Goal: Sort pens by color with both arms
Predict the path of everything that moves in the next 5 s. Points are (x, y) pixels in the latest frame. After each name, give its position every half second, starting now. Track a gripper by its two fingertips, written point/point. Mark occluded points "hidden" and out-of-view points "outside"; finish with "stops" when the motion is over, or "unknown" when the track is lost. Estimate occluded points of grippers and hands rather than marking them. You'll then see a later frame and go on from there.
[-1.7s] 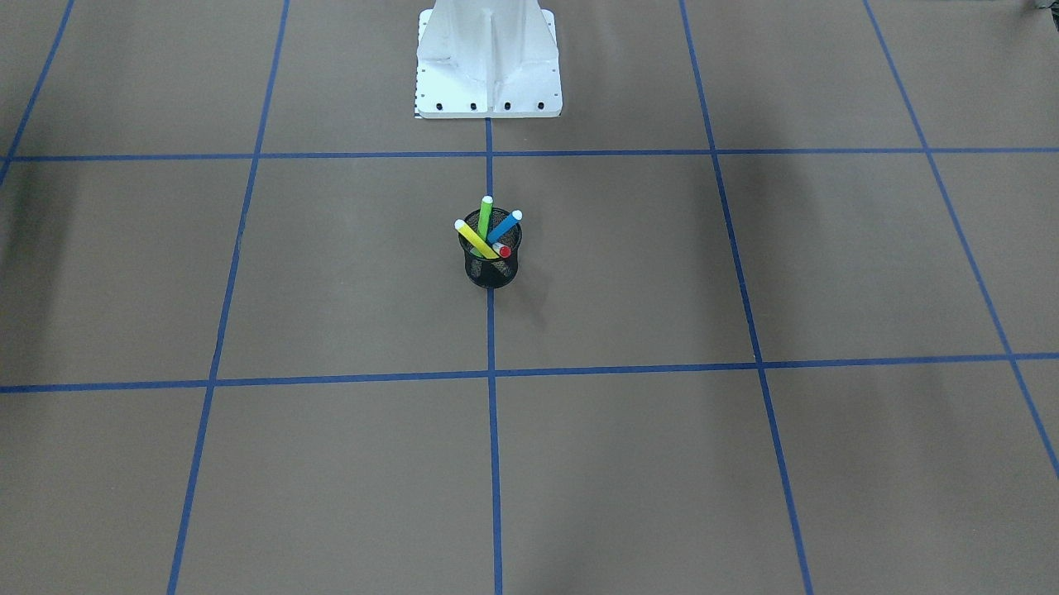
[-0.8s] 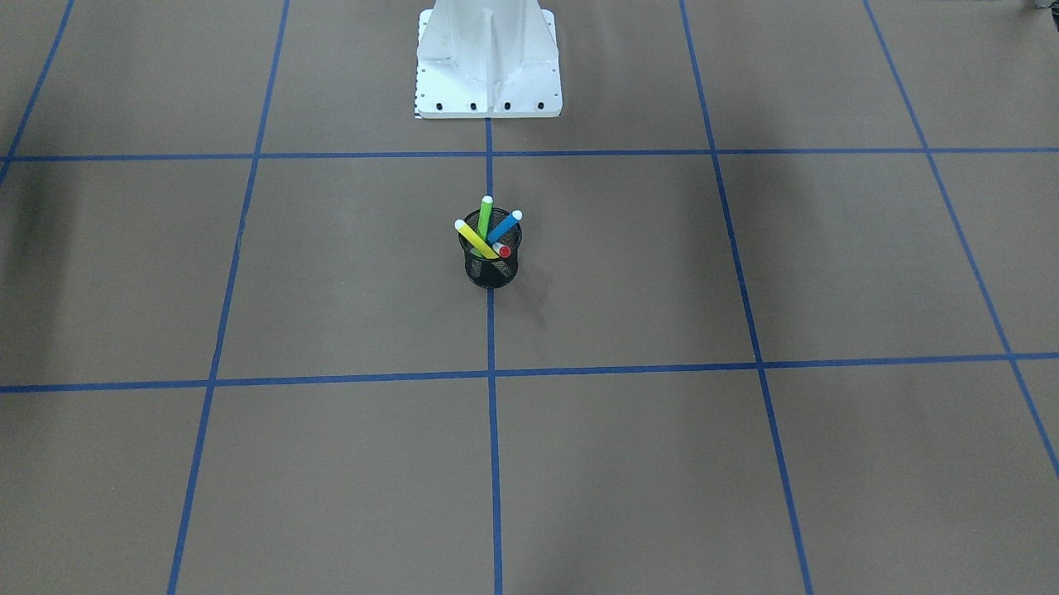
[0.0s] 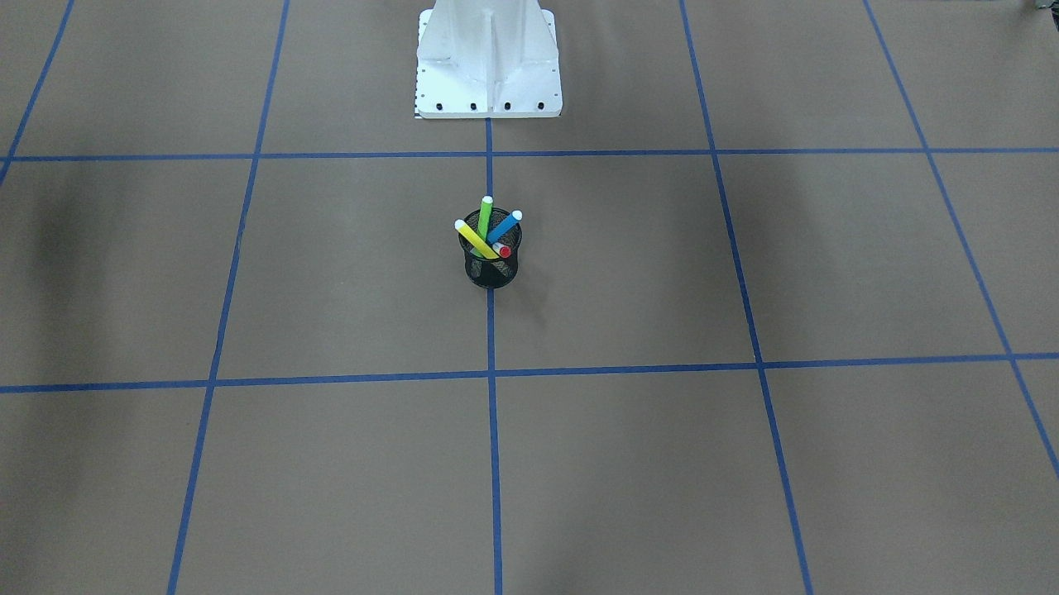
robot's left gripper: outside outside/(995, 237) (950, 274)/(887, 253) (858, 271)/(798, 253) (856, 274)/(797, 256) (864, 285)/(804, 268) (871, 299)/(812, 280) stops
robot's right gripper: outside (23, 303)/outside (180, 280)/(103, 300) (301, 257)/(230, 265) (407, 213)/(336, 208) (508, 215)/(442, 196) (564, 229)/(508, 206) (545, 225)/(506, 208) (528, 226)/(503, 216) (521, 224)/(504, 219) (513, 218)/(502, 215)

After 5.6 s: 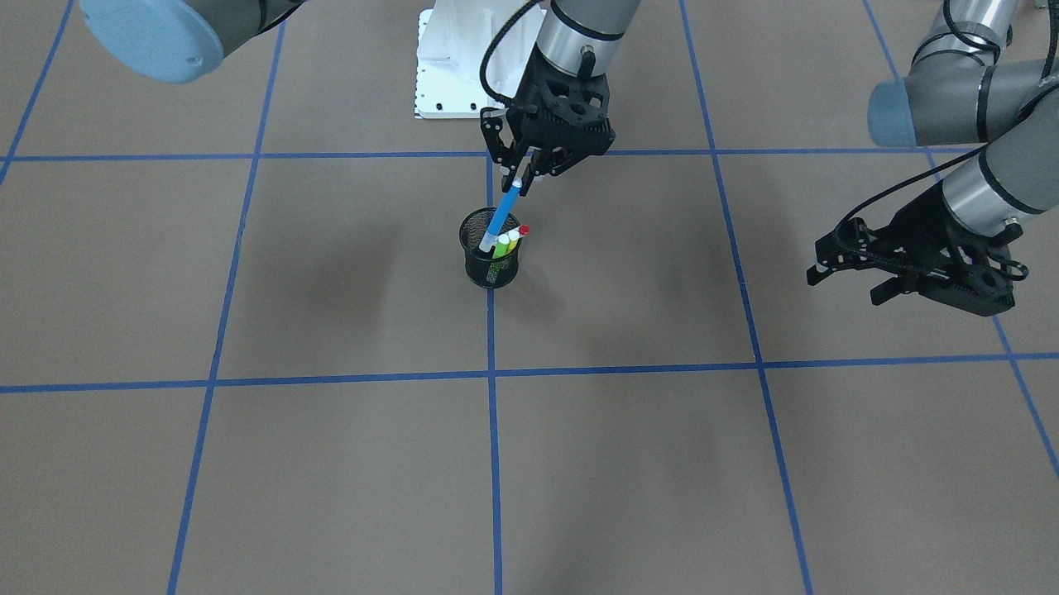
blue pen: (501, 215) (471, 235) (439, 314) (411, 399) (389, 440) (370, 471) (357, 464) (344, 457) stops
robot's left gripper: (870, 299)/(811, 280) (870, 298)/(810, 279) (869, 298)/(810, 278) (869, 298)/(809, 278) (868, 297)/(809, 277) (868, 297)/(808, 277) (866, 297)/(806, 277) (836, 293)/(776, 276) (702, 261)/(643, 251) (604, 220)/(543, 219) (552, 220)/(494, 221)
robot's right gripper: (518, 192)/(505, 190) (487, 184)/(471, 182) (448, 277)/(431, 276) (418, 399)/(402, 398) (385, 456)/(370, 454) (378, 449)/(356, 448) (412, 437)/(350, 436) (407, 439)/(338, 442) (351, 403)/(278, 402) (259, 329)/(180, 336) (226, 293)/(145, 304)

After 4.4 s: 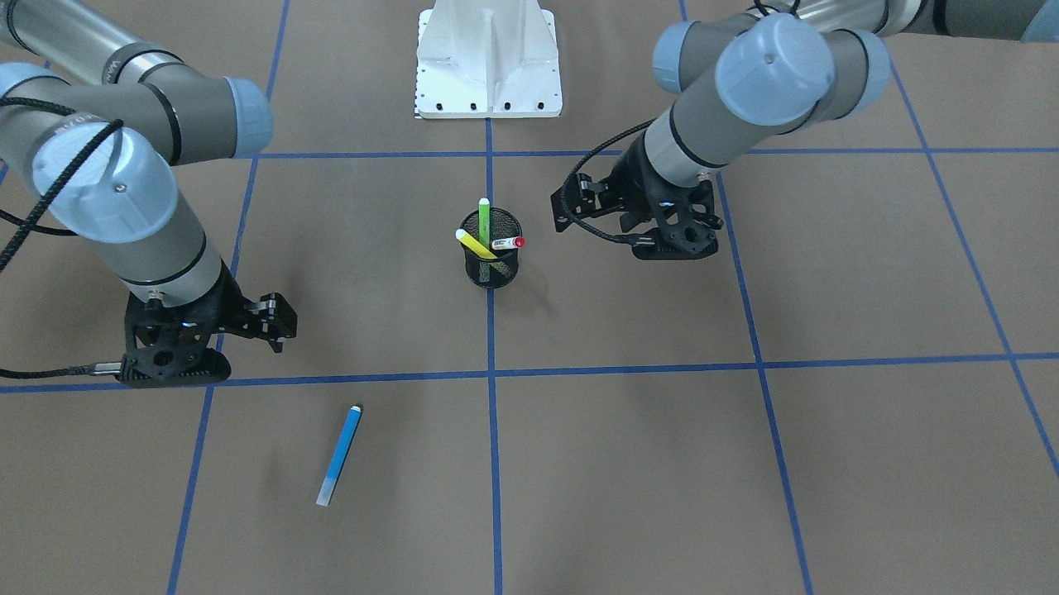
red and white marker: (500, 246) (500, 246) (500, 246) (500, 246) (500, 246) (500, 246) (500, 246) (504, 245) (509, 243) (507, 267) (480, 365)
robot's left gripper: (624, 229)/(564, 227) (562, 215)/(502, 217) (533, 235)/(494, 236) (531, 244)/(503, 245) (528, 247)/(509, 248) (523, 246)/(510, 246) (520, 242)/(509, 242) (517, 224)/(506, 223) (544, 208)/(532, 206) (542, 240)/(529, 238) (520, 337)/(508, 335)
robot's right gripper: (280, 349)/(203, 354) (228, 295)/(147, 306) stops

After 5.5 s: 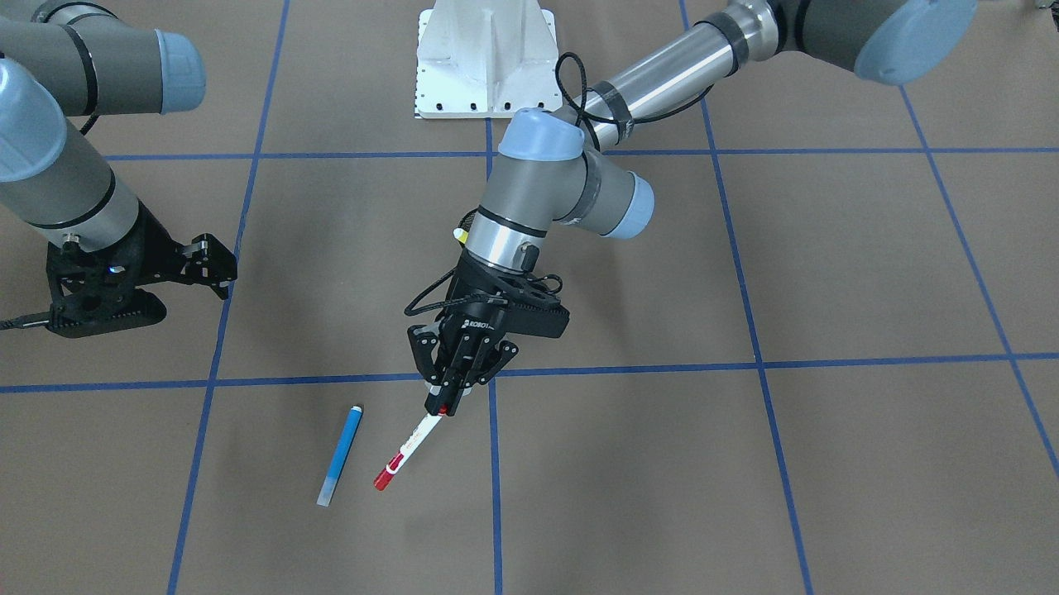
red and white marker: (412, 448) (400, 454) (389, 460) (380, 465) (385, 470) stops
robot's left gripper: (447, 413)/(434, 412) (418, 448)/(406, 449) (409, 452)/(396, 453) (418, 433)/(362, 438) (409, 407)/(339, 406) (437, 346)/(362, 342) (552, 263)/(476, 254) (671, 247)/(596, 227) (751, 266)/(680, 237) (776, 281)/(705, 251) (779, 283)/(708, 253)
robot's right gripper: (223, 294)/(145, 307) (219, 294)/(141, 308) (219, 293)/(141, 307) (219, 294)/(141, 308) (220, 294)/(142, 308) (230, 296)/(152, 308) (276, 290)/(201, 295) (375, 259)/(306, 256) (451, 232)/(386, 221) (503, 222)/(444, 202) (521, 223)/(476, 205)

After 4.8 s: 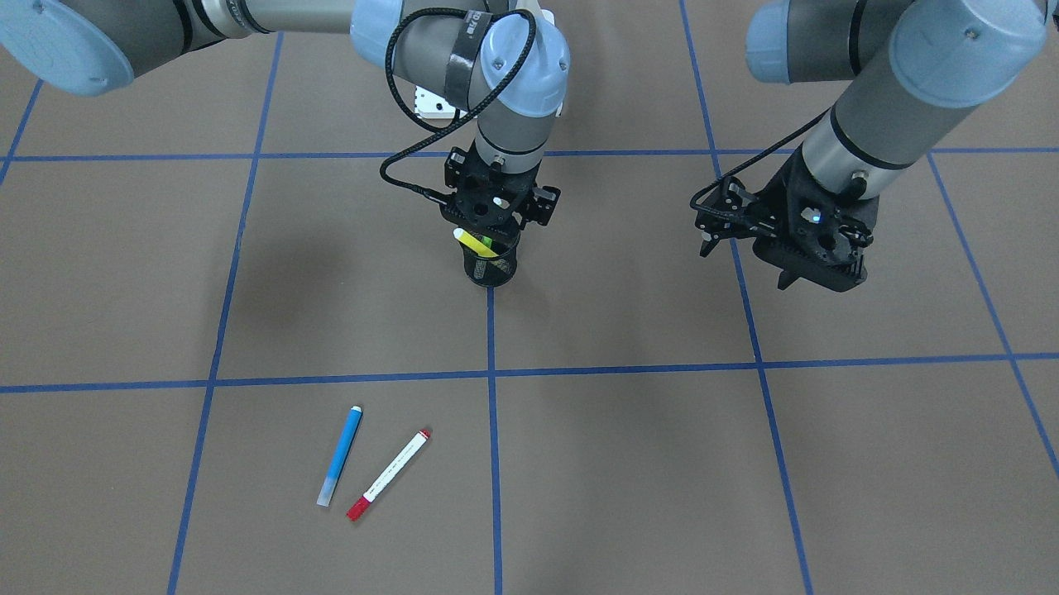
robot's right gripper: (521, 224)/(469, 203) (513, 218)/(482, 207) (501, 214)/(476, 207) (505, 207)/(480, 201) stops

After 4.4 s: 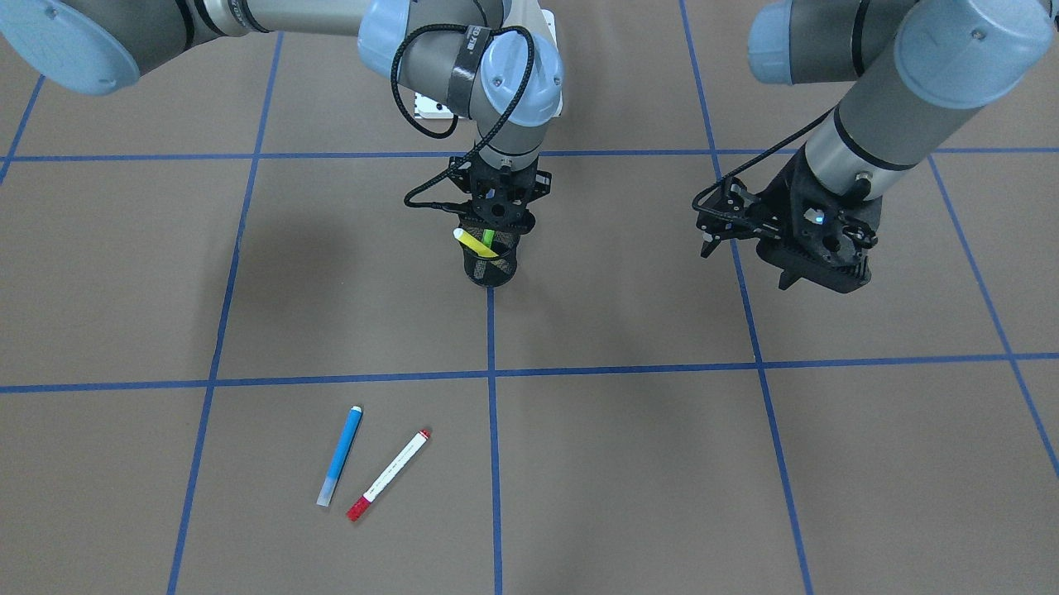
green pen: (488, 238) (489, 236) (489, 234) (483, 236) (467, 242) (451, 247) (460, 375) (460, 453) (449, 474) (438, 494) (435, 501)
robot's right gripper: (504, 204)/(483, 201) (502, 204)/(486, 201) (502, 203)/(490, 201) (494, 169)/(481, 167) (482, 135)/(467, 133) (466, 192)/(450, 190) (484, 323)/(468, 321) (465, 428)/(450, 426) (446, 465)/(432, 463) (443, 459)/(430, 457) (467, 455)/(413, 448)

